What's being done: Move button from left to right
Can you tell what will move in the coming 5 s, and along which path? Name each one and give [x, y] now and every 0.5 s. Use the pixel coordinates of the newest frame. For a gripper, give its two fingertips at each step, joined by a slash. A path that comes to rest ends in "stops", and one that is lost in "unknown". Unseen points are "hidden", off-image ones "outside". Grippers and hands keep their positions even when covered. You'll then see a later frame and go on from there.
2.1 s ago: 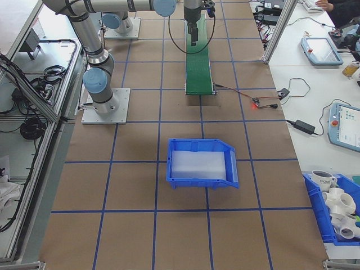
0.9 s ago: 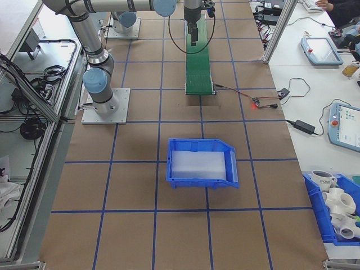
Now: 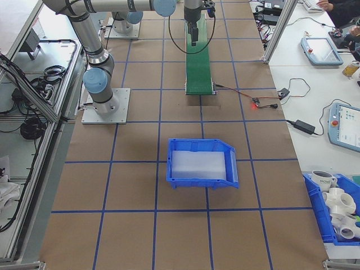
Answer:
robot's left gripper: outside outside outside outside outside outside outside outside outside [191, 4]/[191, 4] [192, 11]/[192, 11]

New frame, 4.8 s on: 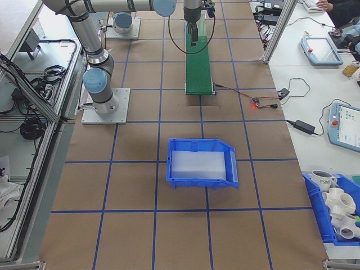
robot's left gripper: [192, 9]/[192, 9] [194, 10]/[193, 16] [193, 8]/[192, 14] outside/[188, 3] outside outside/[189, 1] stops
robot's right gripper: [191, 34]/[194, 46] [191, 34]/[194, 46] [191, 34]/[194, 46] [191, 34]/[194, 46] [191, 35]/[194, 47] [193, 43]/[195, 55] [195, 54]/[194, 65] [197, 55]/[193, 66] [200, 55]/[195, 67] [202, 53]/[197, 65] [203, 52]/[198, 63]

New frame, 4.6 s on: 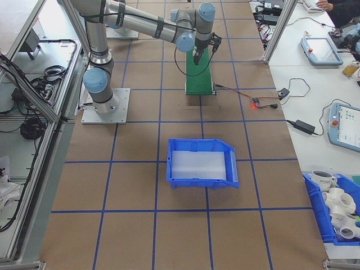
green push button with white base: hidden hidden hidden [196, 70] [199, 79] [203, 87] [206, 96] [204, 125] [201, 154] [201, 167] [202, 167]
robot's right gripper: [202, 53]/[197, 64] [203, 52]/[198, 63] [203, 53]/[198, 64] [202, 63]/[199, 70] [197, 75]/[197, 75] [199, 80]/[199, 80] [205, 94]/[205, 94] [199, 125]/[199, 125] [195, 157]/[196, 159] [197, 165]/[198, 167] [197, 161]/[201, 172]

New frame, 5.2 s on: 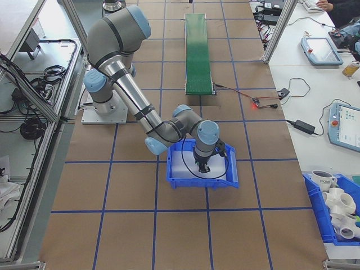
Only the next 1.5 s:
robot's right gripper: [196, 158]/[203, 174] [198, 155]/[205, 171] [197, 121]/[207, 135] [198, 82]/[206, 94]

